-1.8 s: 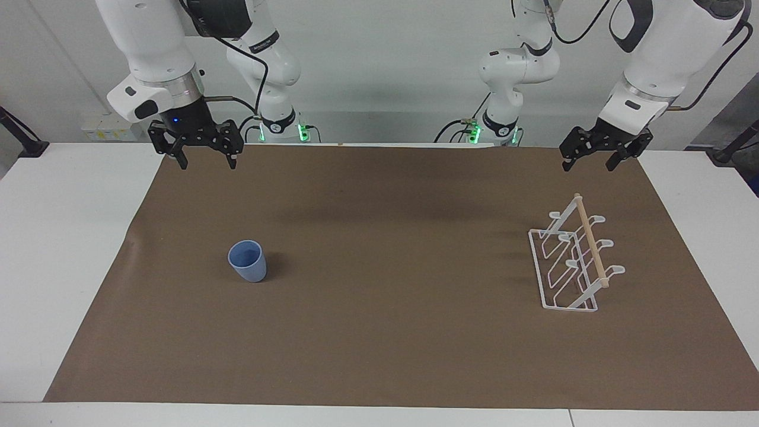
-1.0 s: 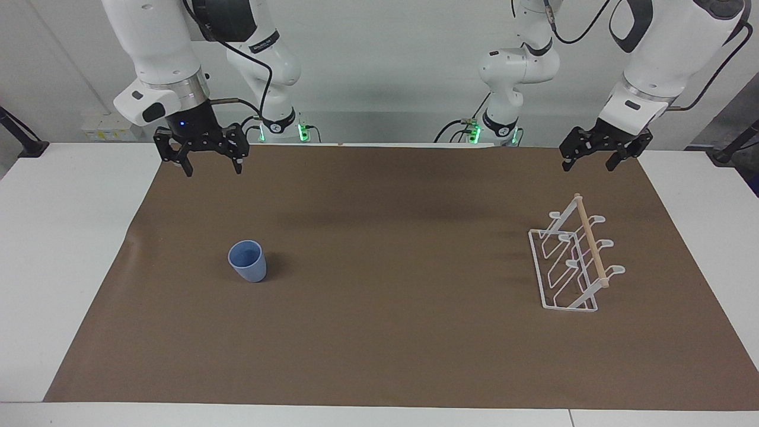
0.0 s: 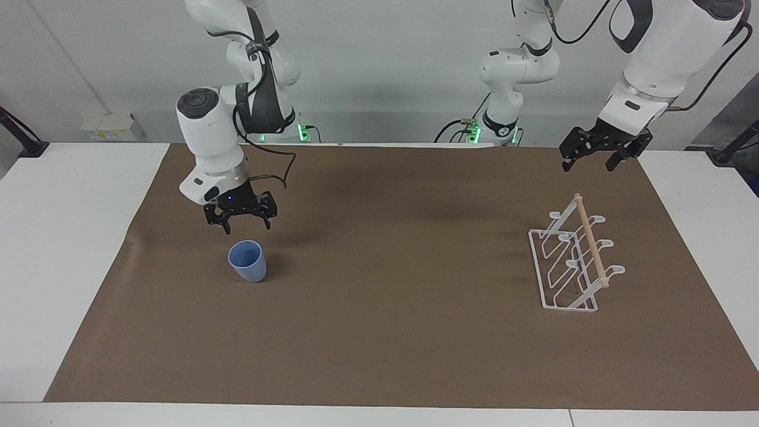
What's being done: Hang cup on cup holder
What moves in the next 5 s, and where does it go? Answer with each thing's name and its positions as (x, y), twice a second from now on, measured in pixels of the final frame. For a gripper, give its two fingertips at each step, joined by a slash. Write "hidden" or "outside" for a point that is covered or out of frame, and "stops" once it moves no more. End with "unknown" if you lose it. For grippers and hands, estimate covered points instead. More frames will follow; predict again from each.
blue cup: (248, 261) (248, 261) (250, 260) (250, 257) (254, 253) (295, 244) (356, 212) (417, 177) (464, 147) (468, 143) (470, 142)
robot's left gripper: (568, 168)/(609, 166) (568, 167)/(609, 166) (570, 168)/(610, 167) (570, 168)/(610, 167) (571, 168)/(611, 167) (572, 168)/(612, 167) (553, 165)/(590, 168) (529, 162)/(557, 162) (516, 167)/(529, 153) (515, 166)/(514, 141) (495, 165)/(490, 134)
robot's right gripper: (230, 231)/(267, 226) (255, 252)/(290, 246) (261, 254)/(288, 249) (263, 254)/(266, 254) (266, 249)/(268, 249) (304, 237)/(306, 236) (364, 207)/(365, 206) (424, 164)/(426, 163) (475, 134)/(476, 133) stops

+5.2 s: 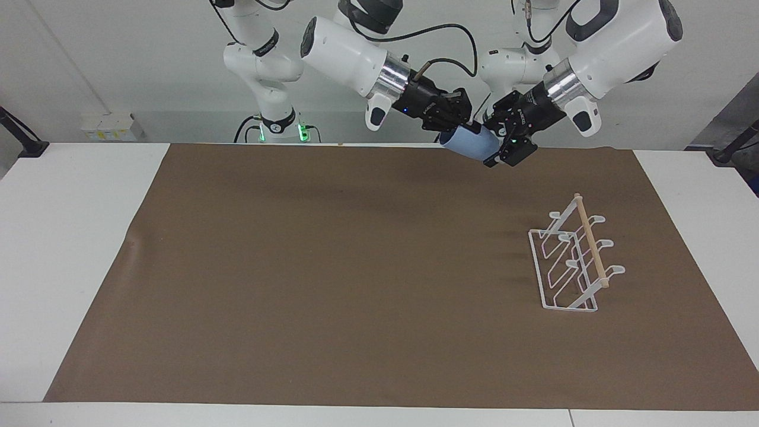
blue cup: (470, 142) (468, 142) (470, 142) (479, 147) (494, 157) (519, 173) (541, 178) (552, 180) (594, 197) (602, 223) (600, 236)
robot's left gripper: (488, 164)/(482, 132) (472, 160)/(471, 136) (473, 161)/(472, 138) (481, 165)/(481, 143) (494, 177)/(502, 160) (516, 193)/(528, 180) (540, 197)/(550, 182) (549, 197)/(558, 183) (603, 214)/(604, 194) (613, 248)/(614, 224) (616, 247)/(617, 224)
robot's right gripper: (479, 130)/(480, 129) (479, 129)/(481, 128) (478, 131)/(481, 129) (461, 145)/(477, 135) (436, 163)/(454, 152) (382, 200)/(402, 188) (327, 218)/(350, 211) (279, 237)/(302, 233) (235, 235)/(260, 232) (224, 206)/(248, 205) (212, 181)/(239, 181)

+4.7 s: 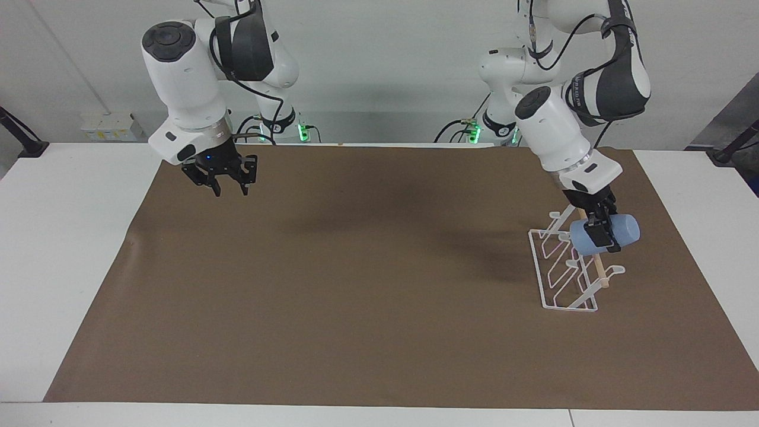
blue cup: (605, 234) (595, 238) (585, 244) (574, 258) (558, 274) stops
robot's left gripper: (619, 249)/(620, 226) (619, 243)/(619, 221) (599, 257)/(600, 235) (593, 267)/(594, 244) (588, 268)/(590, 240) (587, 265)/(592, 235) (579, 238)/(593, 206) (571, 212)/(597, 183) (563, 178)/(602, 163) (573, 166)/(615, 158) (575, 161)/(616, 158)
robot's right gripper: (219, 193)/(245, 192) (200, 175)/(227, 173) (197, 170)/(227, 168) (190, 168)/(231, 165) stops

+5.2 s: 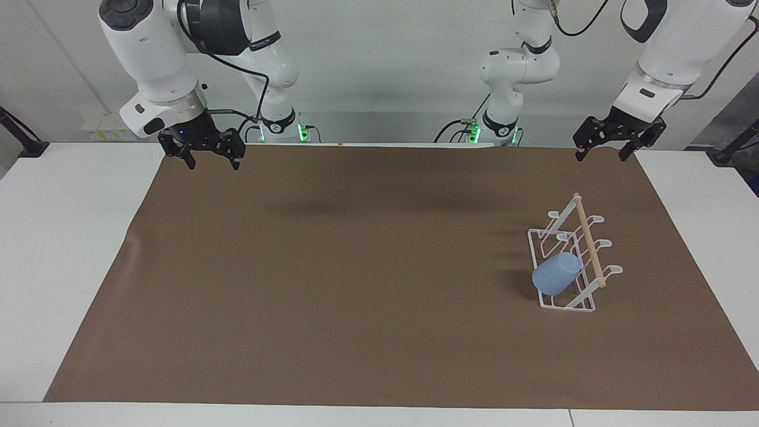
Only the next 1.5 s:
robot's right gripper: (194, 166)/(235, 167) (194, 165)/(235, 166) (180, 164)/(220, 166) unknown

